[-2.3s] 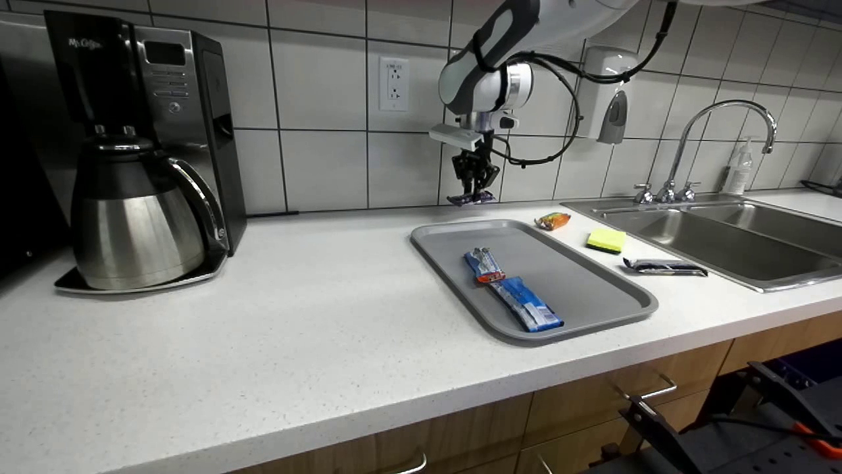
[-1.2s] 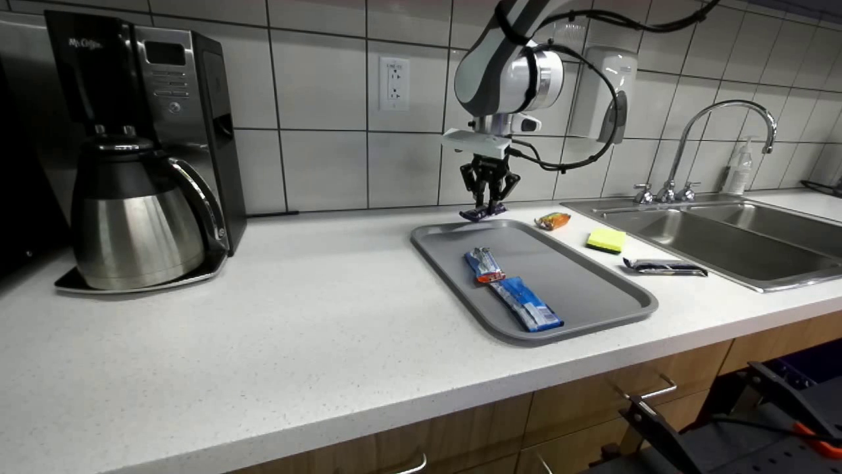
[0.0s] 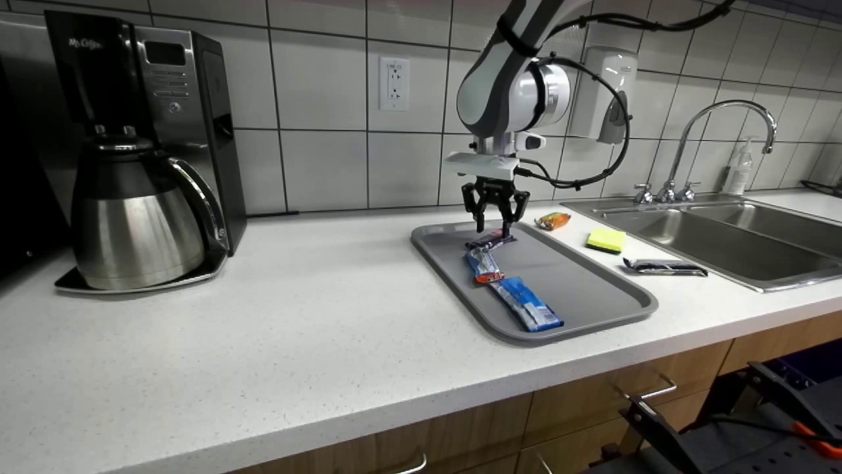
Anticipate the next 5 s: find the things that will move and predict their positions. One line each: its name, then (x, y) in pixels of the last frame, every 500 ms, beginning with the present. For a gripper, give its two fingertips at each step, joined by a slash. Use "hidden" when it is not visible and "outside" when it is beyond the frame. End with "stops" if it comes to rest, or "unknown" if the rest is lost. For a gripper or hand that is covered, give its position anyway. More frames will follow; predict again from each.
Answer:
gripper: (505, 237)/(481, 232) (519, 229)/(481, 222) (538, 217)/(501, 209) (554, 212)/(519, 204) (563, 214)/(531, 206) (569, 214)/(537, 208) (572, 214)/(540, 208) (575, 220)/(542, 215) (571, 221)/(538, 216) (560, 223)/(546, 221) (560, 223)/(545, 221)

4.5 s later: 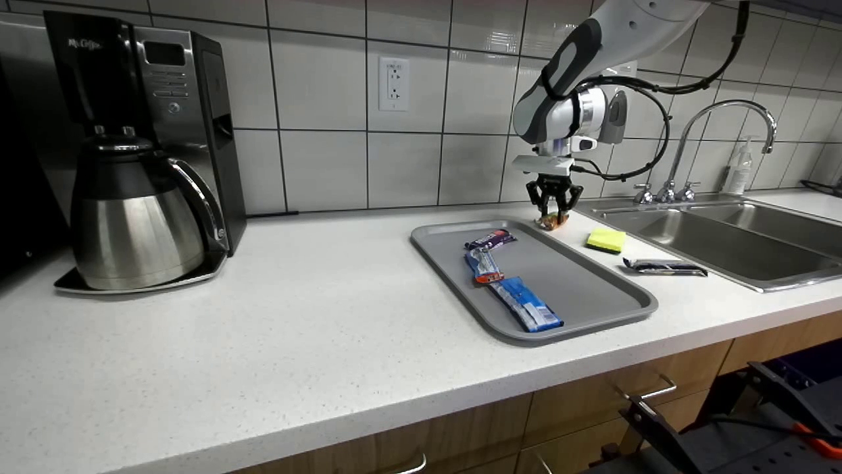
orange and green snack packet: (551, 221) (551, 218) (551, 211) (545, 211) (542, 223) (548, 238) (553, 249) (550, 254) stops
gripper: (560, 223)/(546, 221) (560, 223)/(545, 220) (561, 209)/(547, 207) (557, 212)/(541, 209) (550, 226)/(532, 224) (560, 240)/(540, 239) (565, 251)/(544, 250) (569, 249)/(536, 248) (578, 240)/(531, 238) (600, 235)/(551, 230) (645, 226)/(595, 218)

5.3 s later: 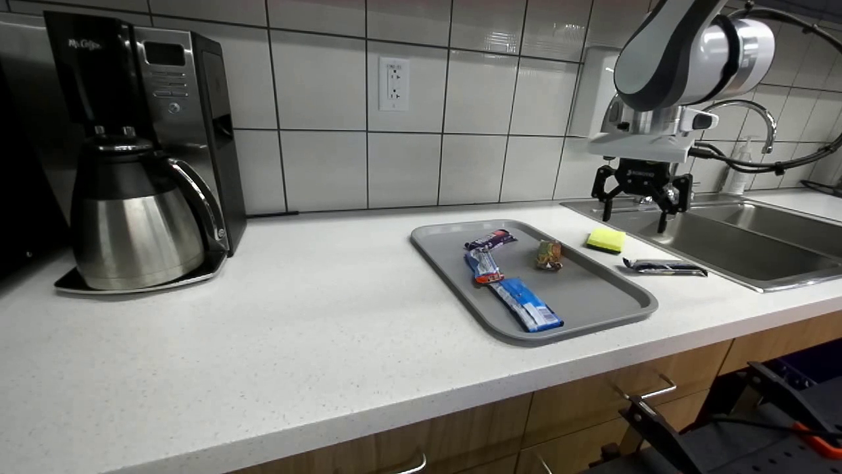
gripper: (660, 231)/(608, 221) (672, 242)/(622, 229) (686, 243)/(640, 228) (703, 249)/(657, 233) (702, 260)/(658, 244) (697, 269)/(655, 253) (692, 275)/(650, 259) (687, 276)/(646, 259) (677, 275)/(652, 264) (670, 272)/(655, 266) (663, 264)/(648, 257)

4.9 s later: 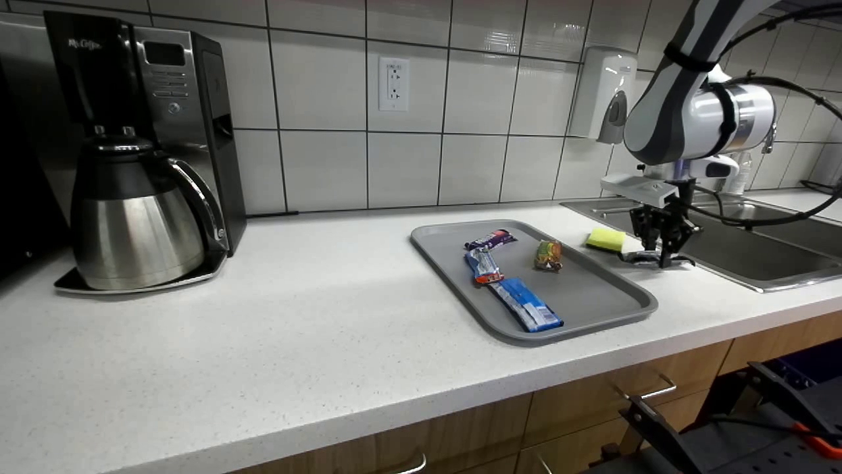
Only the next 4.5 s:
black and silver snack bar: (657, 258) (647, 242) (626, 246) (606, 252) (593, 262) (583, 273) (579, 283) stops
gripper: (665, 266)/(650, 260) (656, 249)/(641, 242) (640, 252)/(623, 245) (617, 261)/(600, 254) (604, 269)/(587, 263) (590, 281)/(573, 274) (594, 288)/(575, 279) (609, 286)/(564, 269) (619, 266)/(567, 250) (630, 247)/(572, 236)

